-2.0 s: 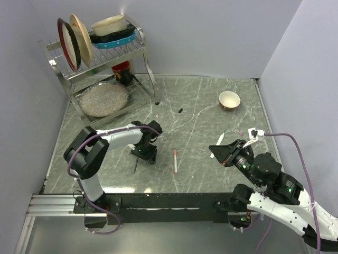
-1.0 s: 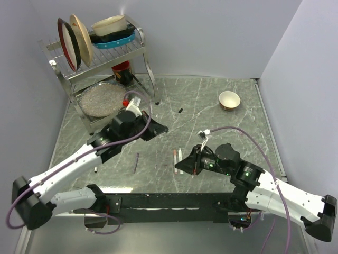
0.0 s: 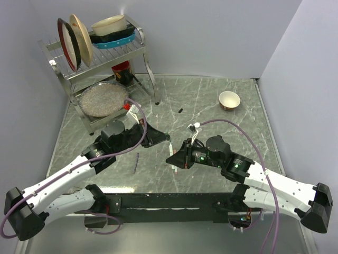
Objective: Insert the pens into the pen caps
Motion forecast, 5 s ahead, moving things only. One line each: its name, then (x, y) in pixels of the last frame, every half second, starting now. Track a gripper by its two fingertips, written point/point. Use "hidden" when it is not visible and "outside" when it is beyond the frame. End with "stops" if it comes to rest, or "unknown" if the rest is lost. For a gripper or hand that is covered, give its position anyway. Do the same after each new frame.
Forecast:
robot's left gripper: (169, 136)/(169, 136) (170, 137)/(170, 137) (170, 136)/(170, 136) (169, 135)/(169, 135) (170, 138)/(170, 138) (169, 135)/(169, 135) (169, 136)/(169, 136) (170, 138)/(170, 138) (171, 142)/(171, 142) (167, 142)/(175, 144) (171, 132)/(178, 136)

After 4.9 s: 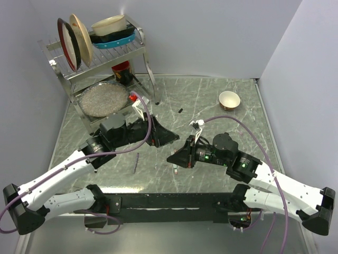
green pen cap: hidden (171, 140) (170, 141) (168, 143) (166, 144) (164, 144) (164, 145) (163, 147) (164, 144) (164, 139) (162, 138)
robot's left gripper: (171, 132)/(179, 136) (173, 134)/(178, 136) (178, 137)/(178, 138) (176, 139)/(176, 139) (170, 140)/(170, 141) (168, 141)/(168, 141) (170, 141)/(170, 142) (172, 145)/(172, 145) (172, 141)/(172, 141) (174, 135)/(174, 136) (172, 136)/(172, 136)
robot's right gripper: (167, 159)/(168, 158) (167, 159)/(168, 158) (167, 159)/(168, 158) (167, 160)/(167, 159) (164, 162)/(164, 161) (161, 163)/(161, 162) (163, 163)/(162, 161) (164, 165)/(164, 163) (164, 160)/(164, 158) (164, 153)/(164, 152) (166, 150)/(166, 149)

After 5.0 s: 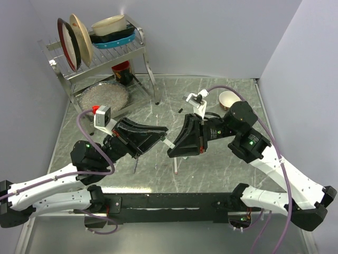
white marker with green tip: (174, 148) (174, 139) (170, 143) (166, 147) (165, 153) (167, 161) (173, 161) stops
green pen cap: (162, 138) (167, 126) (166, 131) (165, 136) (165, 143) (167, 150) (173, 150) stops
robot's left gripper: (172, 136)/(171, 136) (177, 121)/(177, 122) (176, 126)/(176, 126) (167, 131)/(167, 131) (169, 141)/(169, 141) (166, 149)/(170, 148) (156, 122)/(169, 121) (139, 126)/(155, 128) (124, 140)/(140, 138) (132, 154)/(140, 154) (134, 162)/(137, 162)
robot's right gripper: (166, 150)/(166, 149) (164, 142)/(164, 141) (169, 145)/(171, 141) (182, 151)/(187, 143) (178, 150)/(186, 144) (182, 146)/(191, 142) (189, 133)/(204, 134) (227, 122)/(241, 129) (229, 118)/(239, 126) (230, 115)/(240, 122) (229, 115)/(239, 122)

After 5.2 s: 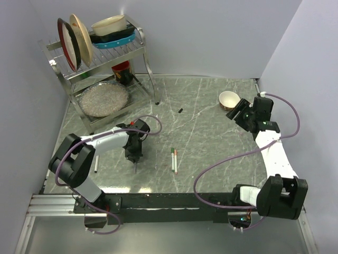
thin purple pen: (136, 163) (156, 152) (171, 146) (174, 149) (173, 150) (172, 148) (163, 140) (154, 137) (150, 139) (149, 138) (148, 137)
robot's left gripper: (136, 162)/(136, 162) (163, 142)/(163, 142) (173, 145)/(173, 145) (175, 147)/(175, 147) (174, 147)/(176, 147) (175, 149)/(175, 149) (166, 142)/(166, 142) (155, 138)/(155, 138) (153, 142)/(153, 142) (152, 140)/(152, 140) (151, 138)/(151, 138)
robot's right gripper: (227, 115)/(237, 122) (186, 125)/(194, 130) (175, 134)/(181, 136) (173, 137)/(175, 137) (173, 136)/(173, 136) (173, 134)/(174, 134) (196, 111)/(198, 114) (231, 118)/(235, 121) (236, 127)/(243, 126) (235, 128)/(242, 126) (235, 130)/(241, 128)

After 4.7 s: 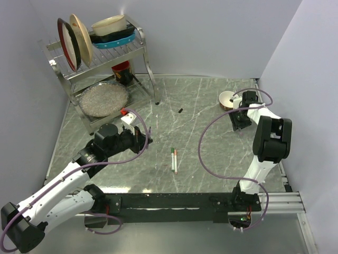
thin purple pen: (148, 138) (147, 136) (145, 134) (144, 135) (149, 138) (156, 142) (157, 144) (157, 145) (157, 145) (157, 147) (158, 150)
translucent pink pen cap: (240, 133) (240, 133) (239, 133) (236, 133) hidden (169, 123) (164, 124) (159, 125) (156, 129) (157, 135) (158, 140)
robot's left gripper: (151, 139)/(151, 139) (150, 138)/(150, 138) (148, 135)/(148, 135) (145, 134)/(146, 134) (154, 141)/(154, 141) (160, 145)/(160, 145) (162, 147)/(162, 147) (161, 147)/(161, 147) (160, 148)/(160, 148) (160, 149)/(160, 149) (161, 152)/(161, 152)
robot's right gripper: (234, 130)/(241, 128) (236, 131)/(242, 129) (237, 132)/(240, 131) (223, 129)/(223, 129) (179, 115)/(179, 115) (170, 116)/(170, 116) (160, 118)/(160, 118) (156, 122)/(156, 122) (155, 121)/(155, 121) (156, 126)/(156, 126) (158, 135)/(158, 135)

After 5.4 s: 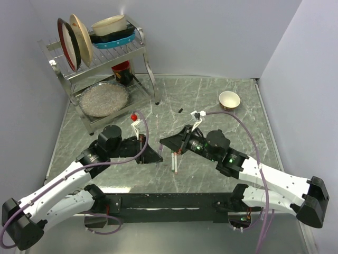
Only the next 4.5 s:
thin purple pen: (160, 156) (156, 152) (152, 146) (144, 130) (158, 156) (167, 160) (171, 161) stops
translucent pink pen cap: (161, 146) (158, 142) (154, 137) (143, 121) hidden hidden (171, 154) stops
robot's left gripper: (162, 157)/(162, 157) (159, 157)/(159, 157) (156, 146)/(156, 146) (147, 129)/(147, 129) (162, 159)/(162, 159) (167, 164)/(168, 164) (163, 158)/(171, 157) (115, 140)/(123, 134) (92, 158)/(99, 148) (94, 162)/(99, 154)
robot's right gripper: (161, 142)/(161, 142) (158, 143)/(158, 143) (153, 131)/(155, 131) (164, 138)/(174, 136) (174, 148)/(187, 148) (183, 148)/(196, 148) (187, 148)/(200, 149) (188, 149)/(201, 150) (188, 150)/(201, 151) (192, 148)/(205, 149)

